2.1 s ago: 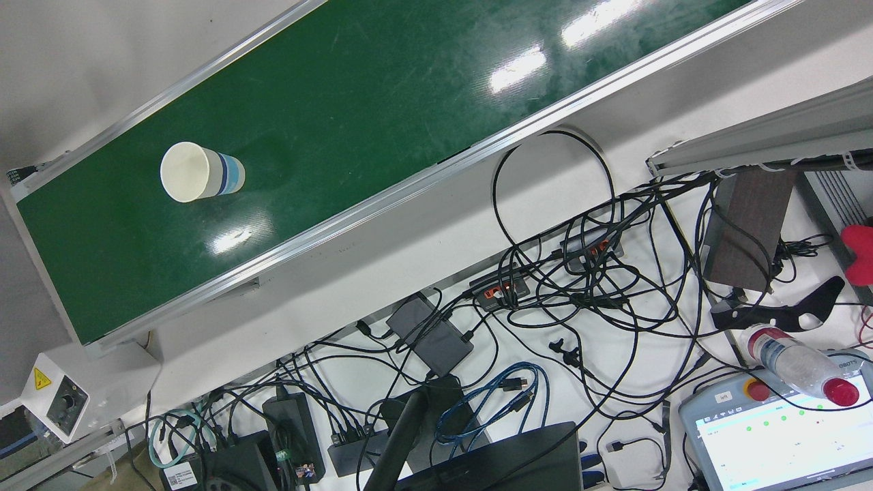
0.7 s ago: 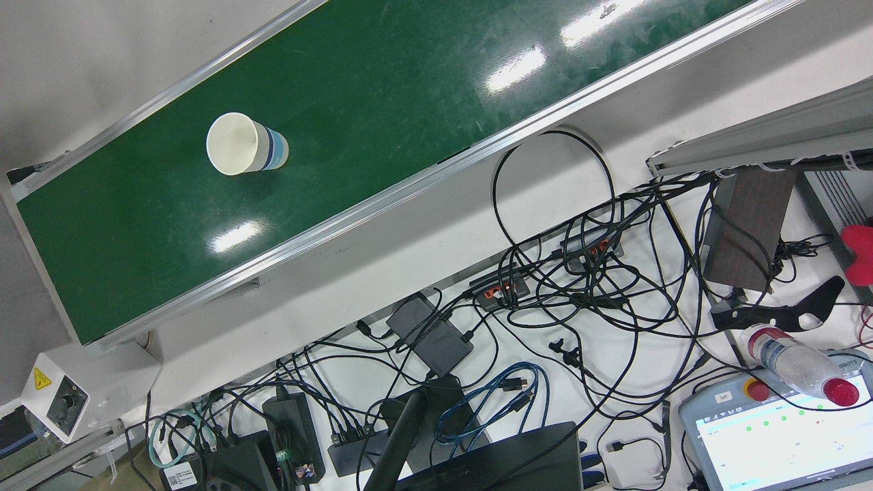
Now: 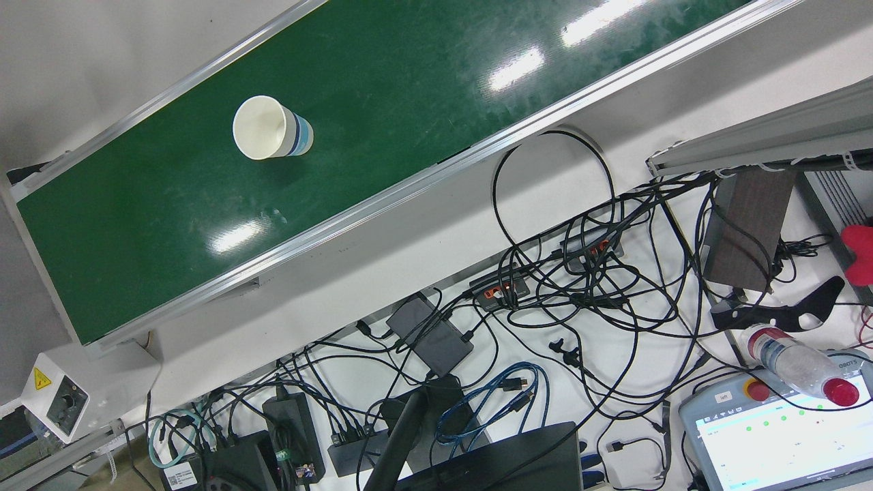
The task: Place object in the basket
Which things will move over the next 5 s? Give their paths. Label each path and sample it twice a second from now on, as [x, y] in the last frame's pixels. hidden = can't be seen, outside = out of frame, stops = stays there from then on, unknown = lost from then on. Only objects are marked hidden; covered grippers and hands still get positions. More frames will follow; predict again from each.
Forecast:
white paper cup with blue band: [271, 128] [290, 117] [308, 105] [328, 93] [348, 81] [368, 69] [389, 56] [410, 43] [431, 32] [453, 22] [476, 12]

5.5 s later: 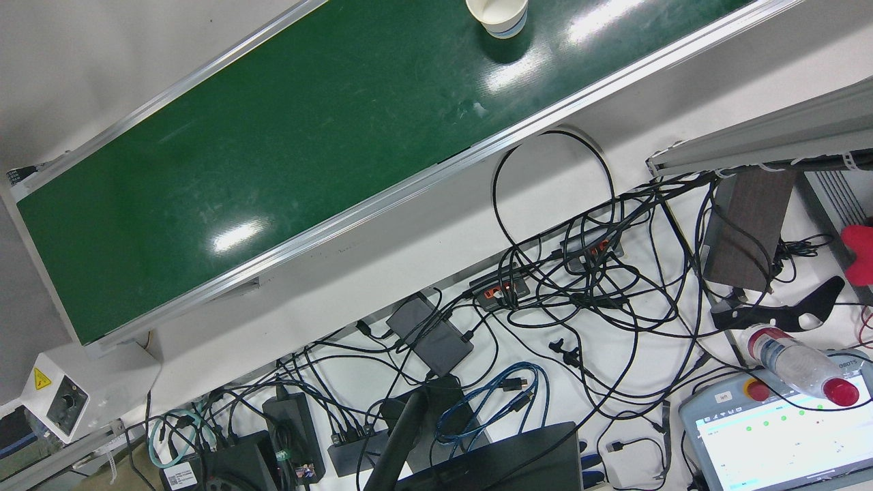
white paper cup with blue band: [498, 3] [521, 1] [545, 0] [562, 0] hidden hidden hidden hidden hidden hidden hidden

